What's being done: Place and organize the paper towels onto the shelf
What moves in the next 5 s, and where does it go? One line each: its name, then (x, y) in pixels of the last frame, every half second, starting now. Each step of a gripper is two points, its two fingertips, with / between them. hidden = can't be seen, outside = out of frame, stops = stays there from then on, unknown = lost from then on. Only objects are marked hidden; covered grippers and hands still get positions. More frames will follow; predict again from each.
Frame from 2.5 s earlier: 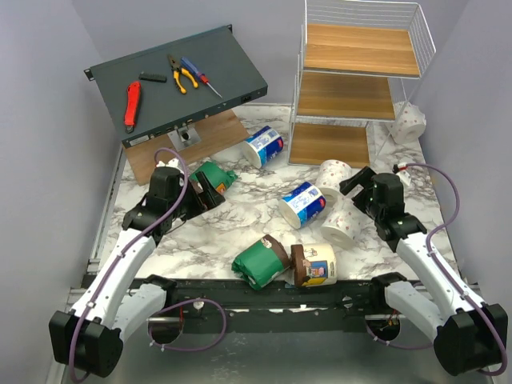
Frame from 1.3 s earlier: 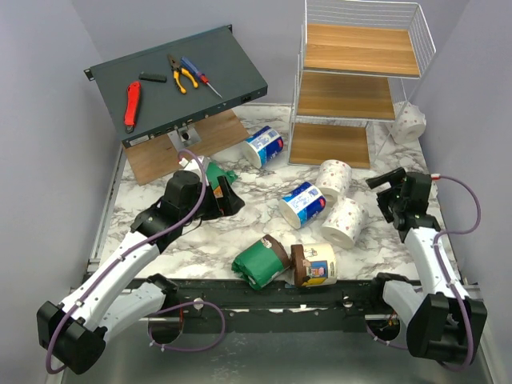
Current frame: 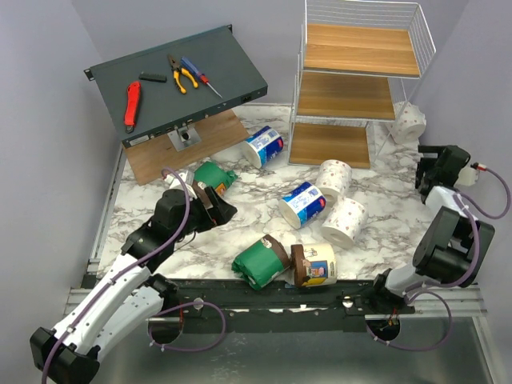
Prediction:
white dotted paper towel roll: (407, 123) (407, 123) (407, 123) (407, 123) (407, 123) (407, 123) (407, 123) (407, 123) (407, 123) (408, 126) (406, 137)
robot's left gripper: (213, 215)/(235, 208) (215, 215)/(237, 208) (218, 214)/(241, 206) (219, 211)/(242, 203) (220, 210)/(243, 202) (221, 209)/(243, 200) (222, 208)/(244, 199) (223, 209)/(245, 199) (223, 210)/(246, 201) (223, 209)/(245, 200) (216, 210)/(238, 202)
robot's right gripper: (421, 147)/(419, 172) (420, 133)/(420, 157) (411, 127)/(412, 150) (409, 120)/(411, 142) (408, 120)/(410, 142) (406, 120)/(408, 139) (405, 116)/(408, 132) (403, 119)/(408, 137) (403, 119)/(407, 133) (402, 124)/(404, 132) (408, 131)/(411, 138)

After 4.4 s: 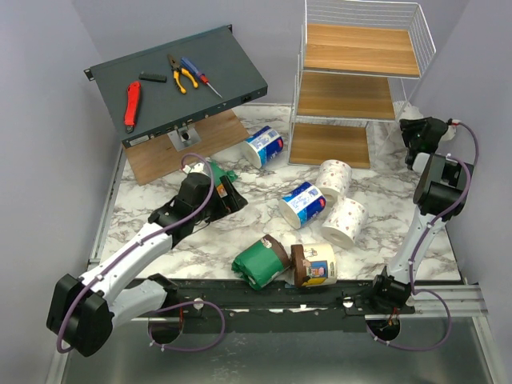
white dotted paper towel roll: (407, 125) (409, 130) (397, 165) (390, 196) (387, 203) (383, 198) stops
robot's left gripper: (223, 210)/(246, 201) (218, 208)/(240, 199) (214, 215)/(233, 205) (215, 219)/(234, 208) (216, 222)/(236, 210) (216, 222)/(236, 211) (215, 223)/(235, 212) (215, 225)/(235, 213) stops
robot's right gripper: (403, 122)/(405, 130) (408, 129)/(410, 137) (403, 163)/(407, 170) (393, 193)/(401, 200) (385, 191)/(395, 198) (373, 182)/(390, 193) (390, 167)/(412, 185) (395, 188)/(412, 209) (393, 192)/(408, 211) (393, 193)/(404, 208) (397, 196)/(402, 204)

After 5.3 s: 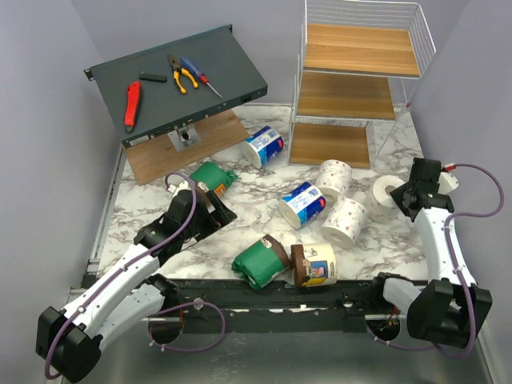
white dotted paper towel roll: (385, 197) (384, 181) (370, 156) (356, 117) (349, 71) (345, 52) (340, 43) (334, 43) (330, 44) stops
robot's left gripper: (214, 228)/(235, 215) (214, 227)/(234, 214) (214, 227)/(234, 214) (214, 224)/(234, 210) (214, 223)/(235, 209) (212, 222)/(233, 208) (213, 218)/(234, 204) (217, 200)/(239, 187) (230, 147)/(253, 141) (259, 93)/(284, 99) (289, 69)/(315, 82)
robot's right gripper: (398, 197)/(403, 204) (400, 182)/(405, 189) (389, 155)/(395, 160) (367, 111)/(373, 116) (370, 62)/(376, 67) (363, 50)/(369, 56) (362, 40)/(368, 46) (356, 26)/(364, 34) (350, 21)/(360, 32) (344, 20)/(356, 35) (342, 21)/(356, 40)

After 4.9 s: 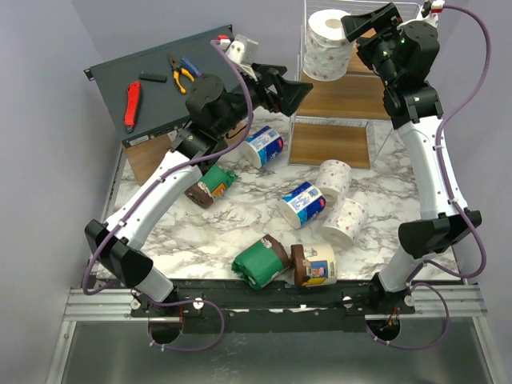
robot's left gripper: (284, 69)/(309, 81) (303, 67)/(329, 77) (301, 51)/(332, 58) (298, 48)/(330, 56) (298, 48)/(330, 55) (297, 49)/(329, 56) (293, 53)/(326, 60) (245, 92)/(278, 92) (213, 172)/(240, 172) (197, 198)/(224, 197) (201, 204)/(227, 203)
robot's right gripper: (342, 21)/(356, 39) (342, 22)/(356, 40) (342, 22)/(356, 41) (343, 24)/(357, 44) (346, 27)/(363, 48) (347, 52)/(367, 65) (338, 55)/(360, 62) (335, 65)/(361, 68) (326, 65)/(354, 63) (323, 65)/(351, 62) (322, 58)/(350, 58)

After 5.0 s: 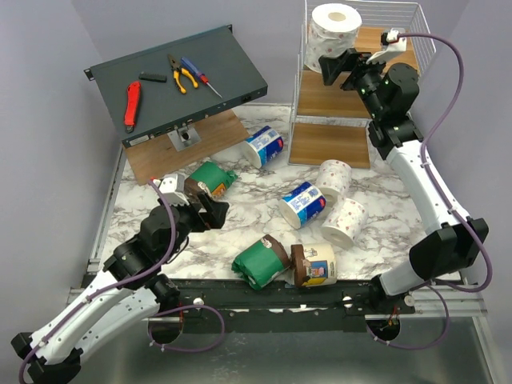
white dotted paper towel roll: (333, 38) (333, 28) (332, 19) (330, 12) stops
robot's left gripper: (201, 205)/(227, 203) (201, 208)/(227, 207) (202, 207)/(228, 207) (203, 206)/(230, 205) (205, 207)/(231, 206) (205, 207)/(231, 205) (204, 207)/(228, 205) (205, 210)/(229, 207) (210, 212)/(234, 209) (229, 209)/(252, 210) (233, 214)/(254, 215)
robot's right gripper: (323, 58)/(350, 58) (323, 42)/(351, 43) (322, 31)/(349, 34) (319, 22)/(346, 25) (318, 20)/(345, 22) (325, 30)/(353, 33) (339, 64)/(364, 68) (290, 163)/(314, 161) (320, 182)/(343, 191) (307, 186)/(330, 194) (299, 186)/(322, 193)

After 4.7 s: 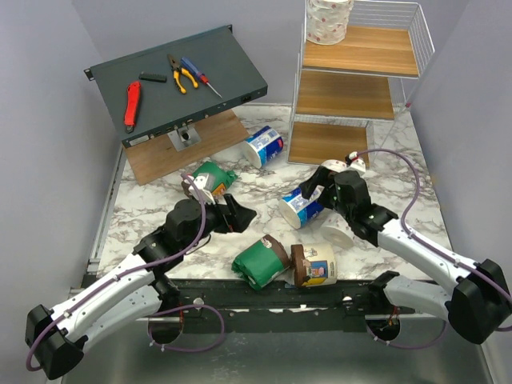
blue wrapped paper towel roll: (302, 205) (290, 211) (282, 214) (281, 213) (281, 213) (282, 211) (282, 210) stops
robot's left gripper: (233, 210)/(255, 211) (233, 215)/(254, 216) (244, 215)/(265, 216) (255, 216)/(274, 217) (261, 213)/(277, 212) (264, 195)/(280, 192) (255, 202)/(272, 200) (266, 198)/(282, 195) (252, 190)/(270, 186) (245, 203)/(262, 199) (251, 211)/(268, 207)
robot's right gripper: (302, 184)/(325, 192) (296, 189)/(318, 195) (287, 195)/(308, 199) (284, 194)/(306, 199) (278, 198)/(299, 202) (282, 199)/(302, 203) (290, 196)/(310, 200) (284, 203)/(303, 207) (285, 203)/(303, 207) (284, 203)/(302, 208) (282, 204)/(294, 207)

